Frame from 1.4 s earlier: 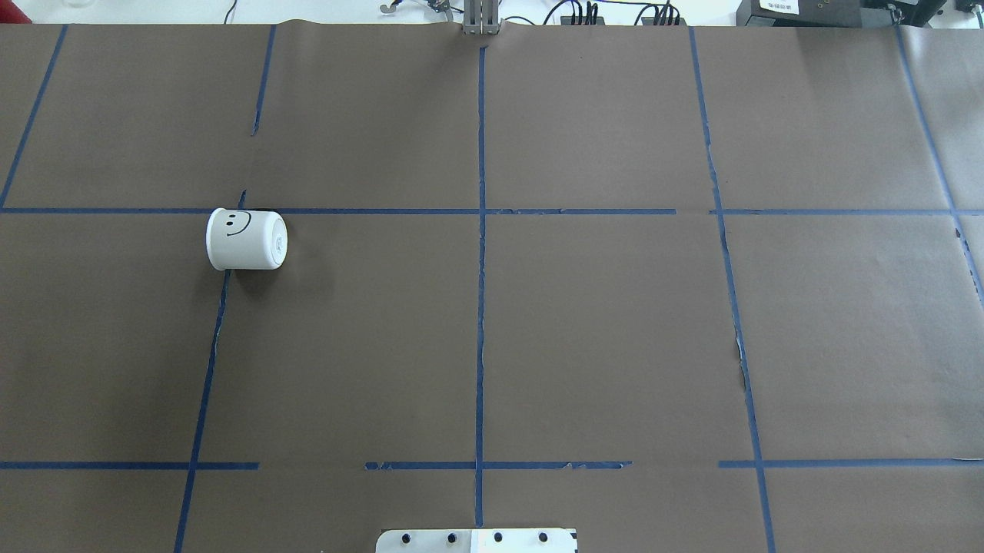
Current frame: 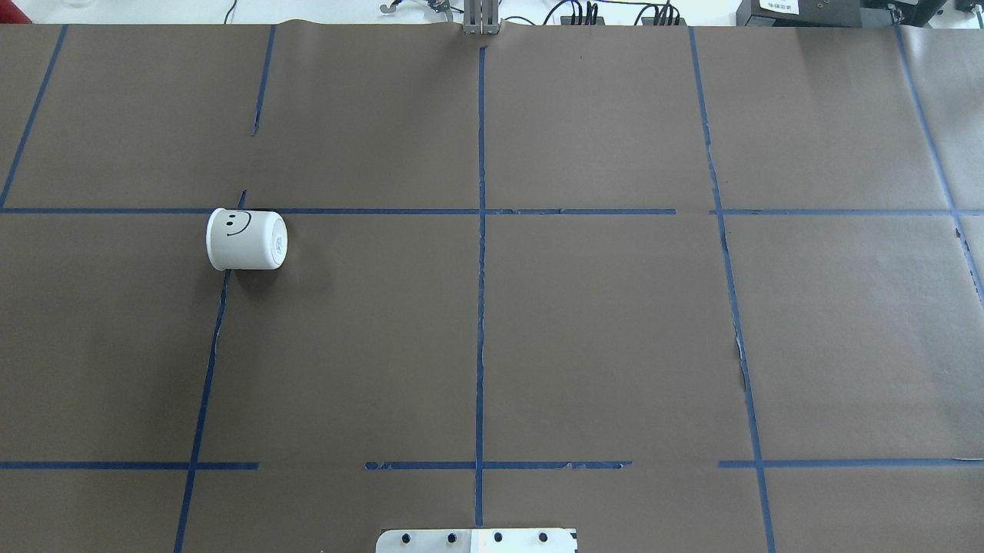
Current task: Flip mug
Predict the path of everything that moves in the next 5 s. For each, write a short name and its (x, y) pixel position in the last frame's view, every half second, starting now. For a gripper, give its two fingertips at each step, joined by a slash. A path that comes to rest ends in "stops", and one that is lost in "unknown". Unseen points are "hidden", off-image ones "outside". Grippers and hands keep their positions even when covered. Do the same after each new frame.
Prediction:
white smiley mug: (246, 240) (246, 240) (246, 240) (246, 240) (246, 240) (246, 240) (246, 240) (247, 240) (251, 239) (252, 235) (295, 212)
robot's left gripper: outside outside (17, 201)/(54, 184) (91, 206)/(115, 179) (167, 216)/(178, 190) (192, 217)/(199, 192) (210, 225)/(216, 200) (229, 227)/(235, 204) (248, 224)/(250, 216) (255, 219)/(255, 216) (295, 187)/(295, 184)

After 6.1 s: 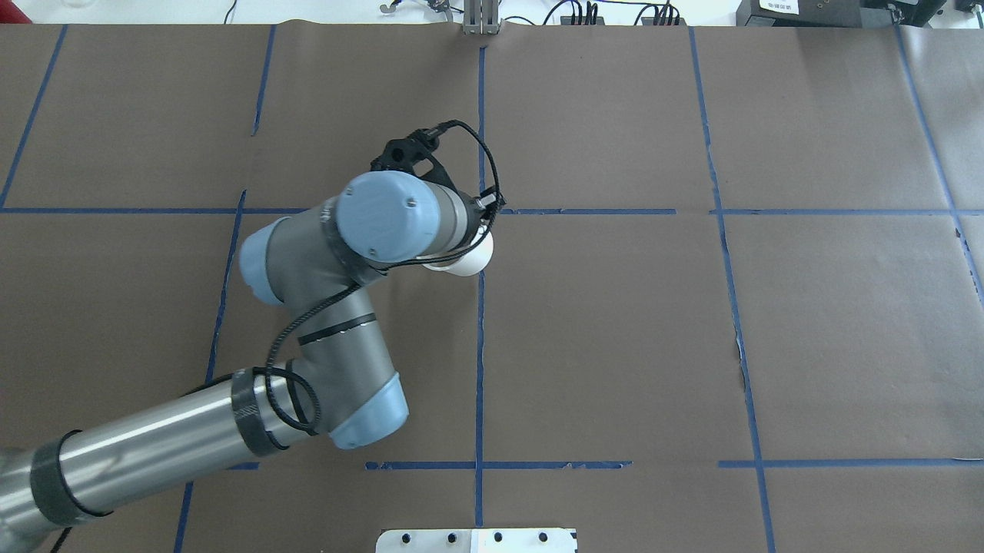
white smiley mug: (457, 243) (480, 250) hidden hidden hidden hidden hidden (469, 258) stops
robot's left gripper: (472, 220)/(476, 218) (496, 238)/(500, 237) (496, 247)/(500, 247) (491, 251)/(495, 251) (490, 253)/(495, 252) (477, 259)/(509, 254) (468, 248)/(525, 241) (425, 186)/(491, 184) (236, 104)/(308, 116) outside/(53, 108) outside

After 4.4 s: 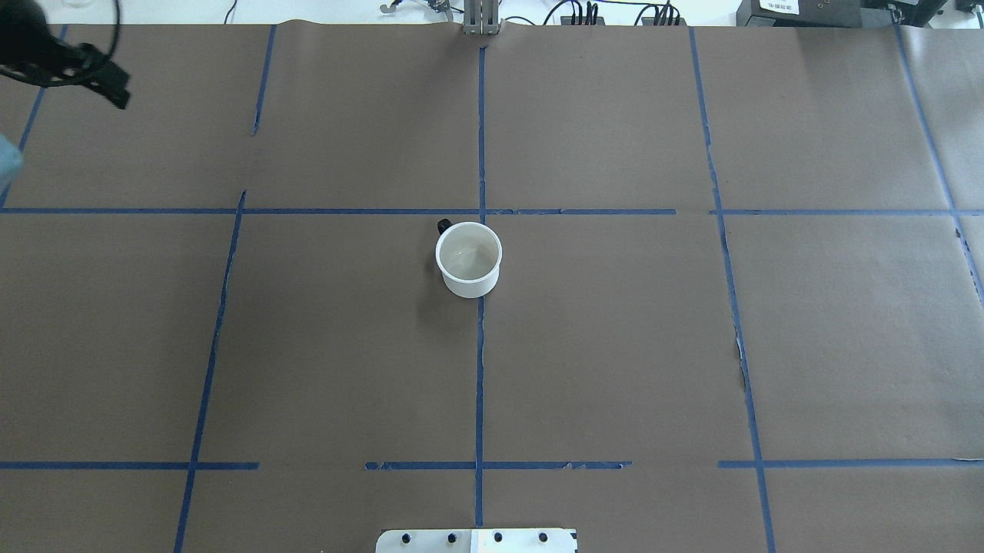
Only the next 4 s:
robot's left gripper: (44, 82)/(116, 102) outside outside outside outside outside outside outside outside

